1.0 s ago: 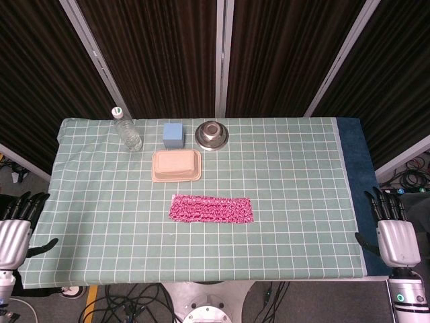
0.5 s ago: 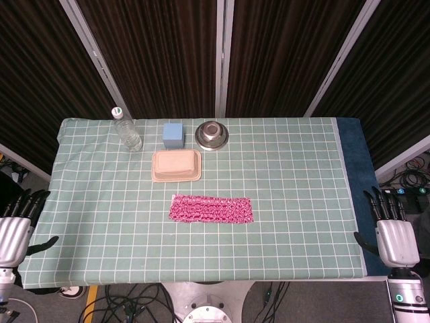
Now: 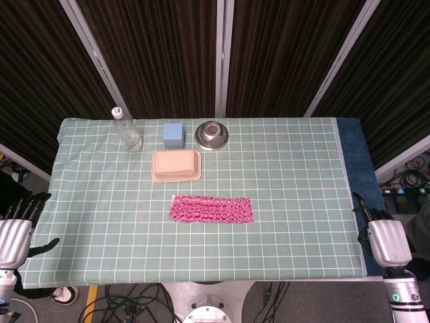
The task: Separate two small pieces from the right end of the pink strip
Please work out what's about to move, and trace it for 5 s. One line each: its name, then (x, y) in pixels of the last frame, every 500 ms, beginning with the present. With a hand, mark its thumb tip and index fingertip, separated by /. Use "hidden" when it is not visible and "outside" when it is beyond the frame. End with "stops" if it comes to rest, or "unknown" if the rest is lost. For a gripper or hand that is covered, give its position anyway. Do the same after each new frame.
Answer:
pink patterned card: (245, 211) (245, 211) (245, 211) (245, 211) (246, 210) (254, 207) (272, 207) stops
pink patterned card: (239, 210) (239, 210) (239, 210) (239, 210) (239, 210) (239, 210) (239, 210) (239, 210) (239, 210) (240, 211) (251, 223)
left robot hand: (60, 240)/(52, 194) (61, 240)/(54, 195) (56, 239)/(47, 194) (51, 241)/(42, 196) (49, 242)/(39, 196) (48, 241)/(38, 196) (50, 241)/(40, 195) (51, 240)/(42, 195) (46, 241)/(36, 196) (44, 240)/(33, 194) (43, 238)/(32, 192)
right robot hand: (359, 238)/(354, 193) (336, 238)/(323, 200) (293, 231)/(275, 203) (271, 231)/(256, 207) (264, 231)/(250, 209) (272, 232)/(259, 208) (292, 233)/(281, 208) (277, 227)/(263, 201) (260, 226)/(247, 203) (256, 229)/(242, 206) (268, 241)/(252, 219)

